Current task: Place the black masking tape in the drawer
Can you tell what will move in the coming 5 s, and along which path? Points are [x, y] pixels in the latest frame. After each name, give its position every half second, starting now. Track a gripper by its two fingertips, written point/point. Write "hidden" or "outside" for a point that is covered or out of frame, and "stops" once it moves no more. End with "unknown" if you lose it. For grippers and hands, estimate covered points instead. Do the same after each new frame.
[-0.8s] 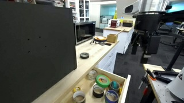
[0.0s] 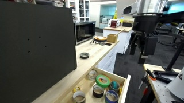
gripper: [131, 55]/[140, 63] [115, 55]/[119, 64] [103, 52]/[104, 60] [103, 53]/[104, 60] [101, 53]/[102, 61] [95, 52]/[95, 59] [89, 50]/[89, 56] [87, 49]/[88, 55] [86, 53]/[88, 58] [85, 56]/[87, 59] [86, 58]/[86, 59]

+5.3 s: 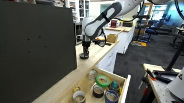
black masking tape roll: [84, 56] [86, 54] [93, 56] [99, 64] [105, 73] [106, 82] [104, 91] [100, 95] [97, 99] stops
gripper: [85, 58]/[85, 58] [87, 55]/[87, 56] [94, 57]/[94, 58] [100, 67]/[100, 68] [105, 77]/[105, 78] [109, 86]/[110, 88] [106, 96]/[107, 98] [99, 102]/outside [97, 101]/outside [95, 97]/outside [96, 89]/outside

